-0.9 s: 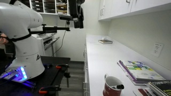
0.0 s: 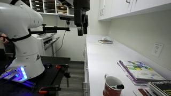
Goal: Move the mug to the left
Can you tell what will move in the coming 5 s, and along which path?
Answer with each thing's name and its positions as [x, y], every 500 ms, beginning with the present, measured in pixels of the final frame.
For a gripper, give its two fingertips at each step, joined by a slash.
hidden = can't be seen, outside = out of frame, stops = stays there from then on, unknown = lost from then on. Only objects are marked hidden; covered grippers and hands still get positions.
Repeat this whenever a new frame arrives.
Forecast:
red mug: [112, 87] [112, 87] [112, 87] [112, 87] [112, 87] [114, 88] [117, 86] [117, 80] [116, 75] [116, 71] [116, 67]
black-capped marker: [116, 87] [116, 87] [116, 87] [116, 87] [116, 87] [118, 89] [121, 86] [121, 78] [121, 73] [120, 68] [120, 64]
gripper: [82, 36]/[86, 34] [99, 56]/[104, 51] [114, 72]/[117, 65] [115, 73]/[118, 66] [116, 82]/[120, 74] [119, 89]/[122, 84] [120, 86]/[121, 86] [120, 75]/[120, 74] [115, 62]/[115, 62] [115, 62]/[115, 61] [117, 64]/[117, 63]

